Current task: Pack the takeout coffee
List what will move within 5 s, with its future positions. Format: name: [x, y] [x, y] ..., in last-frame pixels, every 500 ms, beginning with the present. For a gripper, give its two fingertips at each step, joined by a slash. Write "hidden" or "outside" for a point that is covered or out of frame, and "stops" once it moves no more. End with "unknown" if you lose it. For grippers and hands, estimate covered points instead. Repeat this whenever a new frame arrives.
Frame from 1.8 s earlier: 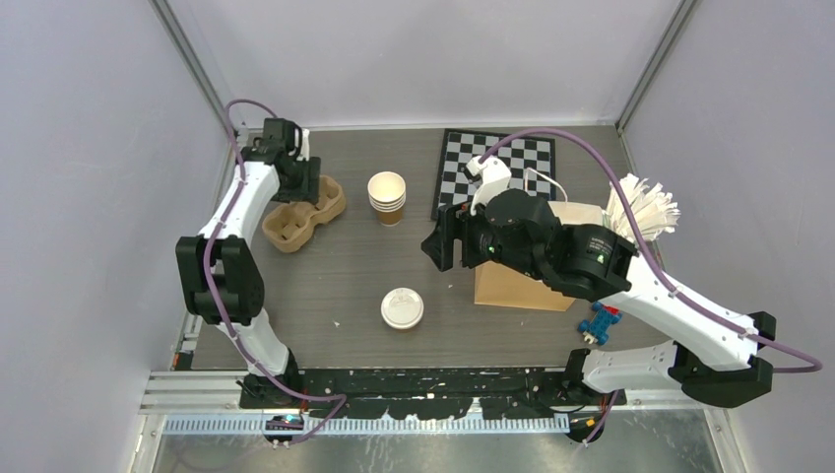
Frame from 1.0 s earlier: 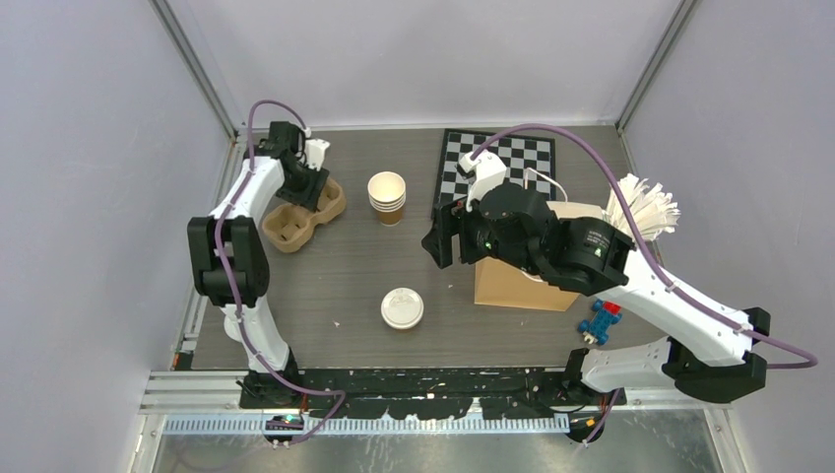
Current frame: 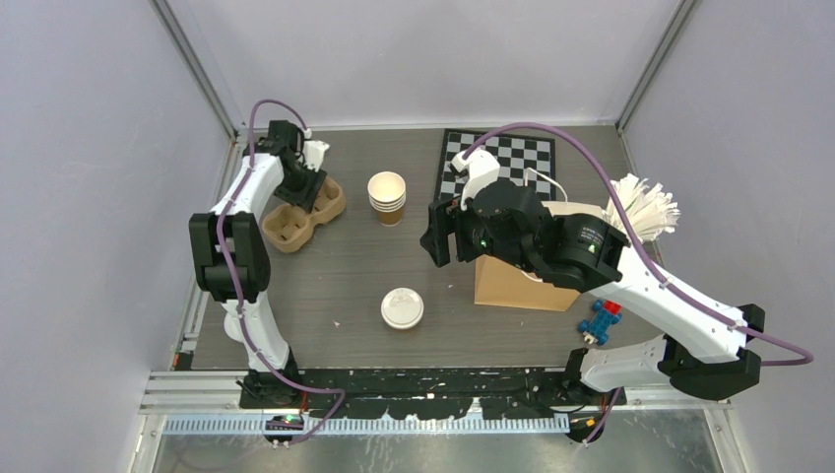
brown pulp cup carrier: [304, 213] [304, 213] [305, 207] [305, 200] [336, 194] [368, 208] [380, 205] [363, 201] [345, 197] [332, 195] [330, 195]
brown paper bag with white handles: [538, 255] [538, 255] [538, 255] [538, 255] [538, 255] [538, 255] [537, 255] [535, 255] [534, 255] [520, 252] [479, 240]
robot's left gripper: [296, 204]/[310, 210] [297, 207]/[309, 212] [297, 205]/[307, 209] [302, 194]/[311, 197] [334, 185]/[343, 189] [366, 209]/[375, 216] [383, 204]/[392, 211] [361, 202]/[371, 209] [334, 192]/[346, 198] [325, 187]/[337, 193] [320, 186]/[332, 192]
robot's right gripper: [423, 240]/[456, 225] [424, 241]/[457, 225] [425, 242]/[457, 225] [427, 239]/[460, 224] [436, 190]/[470, 187] [432, 168]/[460, 170] [506, 179]/[540, 186] [470, 211]/[499, 216] [475, 210]/[489, 212] [469, 206]/[469, 206] [430, 186]/[430, 186]

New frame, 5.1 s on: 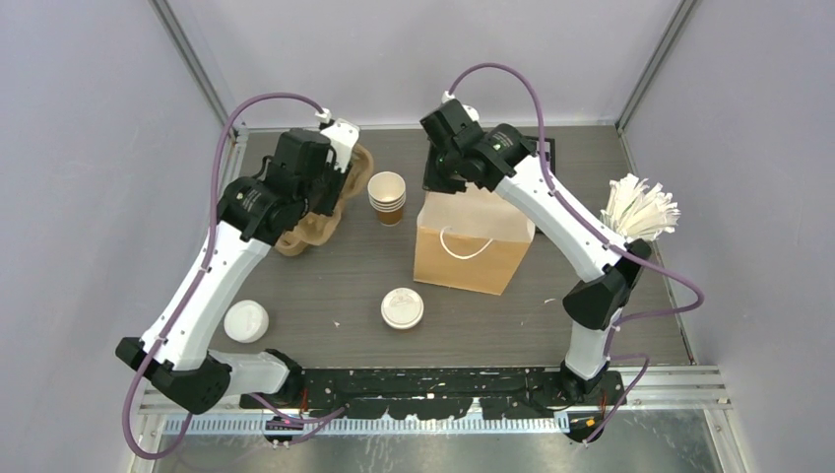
brown pulp cup carrier: [330, 195] [356, 175] [433, 177] [452, 192] [467, 206] [465, 217] [460, 228] [457, 235] [453, 238] [452, 239] hidden
brown paper bag with white handles: [474, 239] [465, 242] [465, 242] [465, 242] [464, 242] [461, 244] [456, 249] [453, 253] [448, 253] stops
robot's left gripper: [320, 187]/[333, 193] [350, 171]/[361, 178] [425, 174]/[433, 186] [468, 186]/[472, 199] [459, 194]/[463, 207] [458, 205]/[461, 218] [461, 213]/[463, 225] [455, 227]/[456, 239] [449, 220]/[450, 233] [444, 220]/[446, 236] [448, 210]/[453, 234]
robot's right gripper: [427, 188]/[427, 188] [416, 171]/[435, 175] [500, 177]/[529, 181] [507, 189]/[538, 193] [523, 188]/[554, 196] [525, 188]/[557, 196] stops

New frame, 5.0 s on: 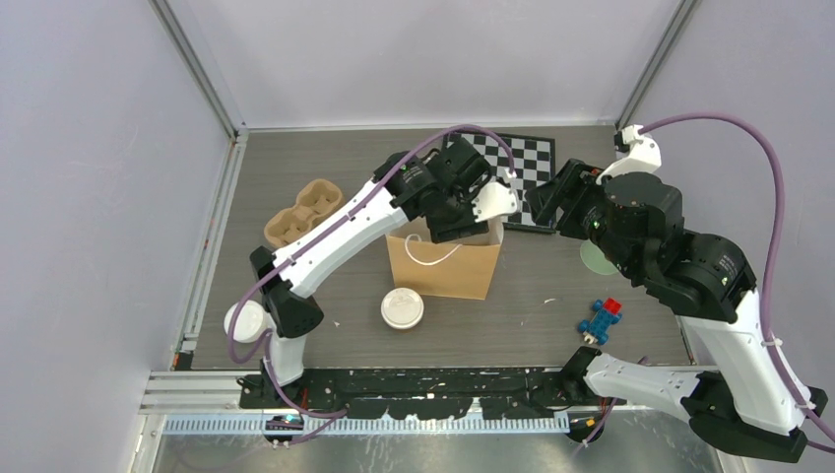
brown paper bag with white handles: [445, 250] [444, 245] [444, 244] [444, 244] [442, 243] [438, 242] [437, 242] [437, 242] [442, 245] [462, 277] [478, 272]
brown coffee cup with white lid: [402, 308] [402, 308] [402, 308] [402, 308] [402, 308] [402, 308] [402, 308] [401, 308] [398, 298] [408, 246] [418, 267]
robot's left gripper: [447, 212]/[451, 236] [412, 150]/[450, 184] [336, 193]/[377, 196] [327, 213]/[364, 203] [301, 233]/[343, 220] [288, 267]/[329, 250] [277, 267]/[317, 247] [279, 265]/[318, 245] [283, 241]/[319, 225] [333, 198]/[358, 188] [345, 195]/[368, 185]
robot's right gripper: [529, 192]/[561, 200] [515, 200]/[546, 207] [474, 229]/[505, 227] [401, 296]/[432, 271] [386, 311]/[415, 284] [387, 318]/[414, 290] [387, 315]/[413, 288] [388, 315]/[412, 291] [383, 301]/[409, 275] [411, 238]/[445, 216] [415, 270]/[446, 246]

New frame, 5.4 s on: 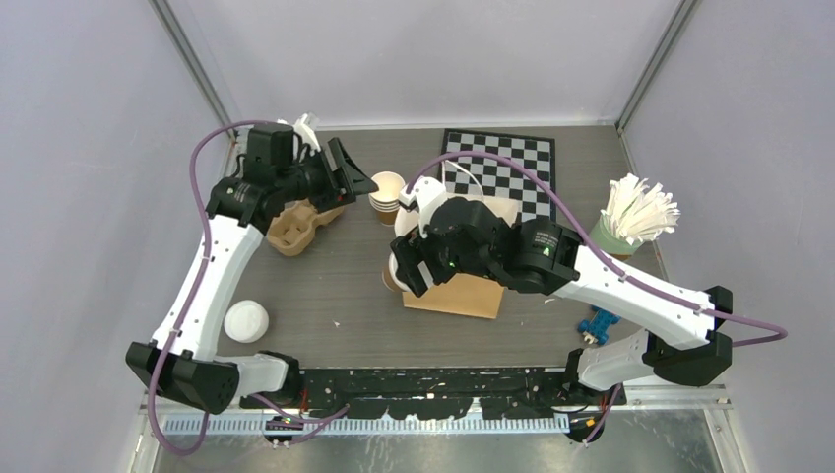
brown paper bag with white handles: [458, 256] [452, 261] [452, 263] [453, 262] [446, 259] [437, 256] [434, 254] [432, 252] [421, 253] stops
brown coffee cup with white lid: [407, 270] [405, 277] [401, 291] [392, 313] [385, 330] [389, 334] [381, 342] [373, 350] [406, 252] [430, 209] [435, 231]
robot's left gripper: [357, 197]/[377, 186] [388, 219]/[408, 210] [395, 224]/[399, 223] [399, 220]/[399, 219] [395, 216]/[396, 215] [384, 211]/[385, 211] [381, 206]/[382, 206] [379, 205]/[380, 205] [370, 214]/[382, 208] [347, 209]/[370, 200] [358, 217]/[375, 212]
robot's right gripper: [400, 273]/[429, 247] [398, 280]/[425, 254] [400, 284]/[428, 260] [394, 313]/[417, 290] [382, 317]/[402, 298] [390, 317]/[412, 306] [387, 339]/[407, 328] [378, 328]/[396, 316] [401, 198]/[426, 194] [435, 208]/[465, 190] [424, 235]/[449, 208]

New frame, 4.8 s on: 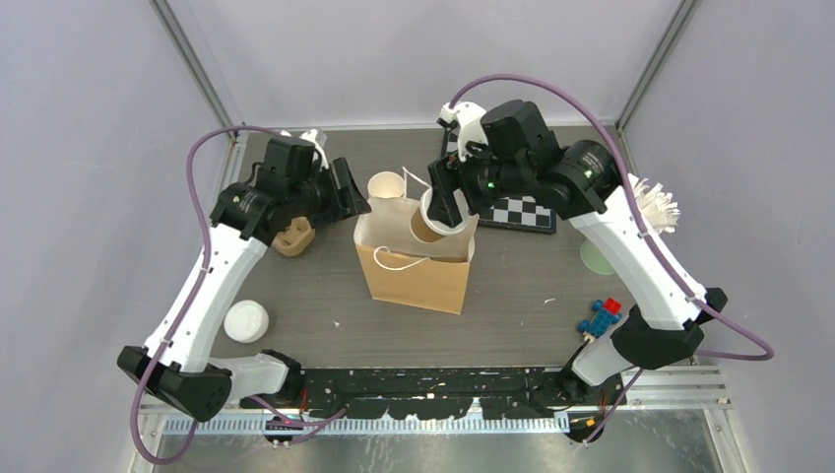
brown paper bag with white handles: [416, 253] [419, 253] [421, 256] [421, 261] [423, 255] [423, 257] [426, 258] [432, 261] stops
brown coffee cup with white lid: [438, 217] [427, 239] hidden hidden hidden hidden hidden hidden hidden hidden hidden
robot's left gripper: [345, 215]/[368, 207] [371, 217]/[372, 216] [381, 214]/[384, 214] [356, 234]/[378, 232] [353, 249]/[377, 248] [364, 242]/[379, 242] [379, 254]/[380, 254] [383, 269]/[384, 269] stops
robot's right gripper: [431, 214]/[459, 193] [417, 252]/[437, 220] [410, 252]/[426, 217] [417, 274]/[429, 237] [416, 264]/[428, 227] [420, 269]/[433, 232] [425, 273]/[433, 236] [429, 273]/[434, 236] [442, 282]/[443, 246] stops

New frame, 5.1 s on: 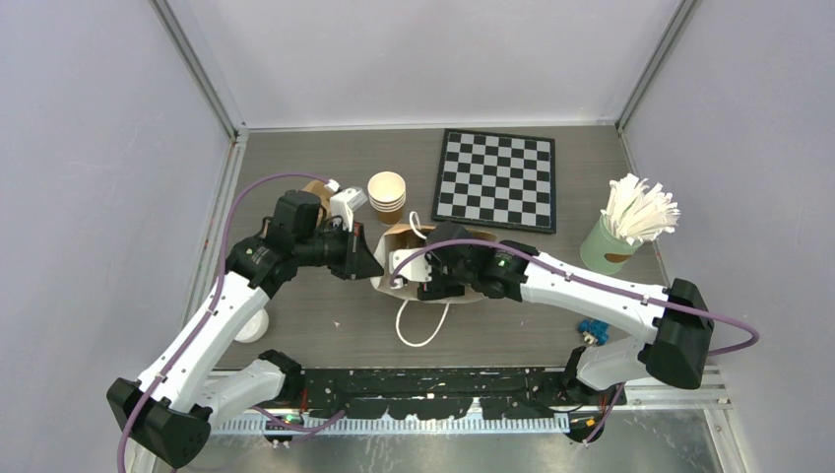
robot's left gripper: [383, 270]/[383, 270] [382, 271]/[383, 272] [381, 273]/[382, 273] [381, 274]/[382, 274] [378, 275]/[379, 276] [365, 272]/[377, 277] [374, 271]/[375, 271] [370, 272]/[371, 272] [371, 278]/[372, 278] stops

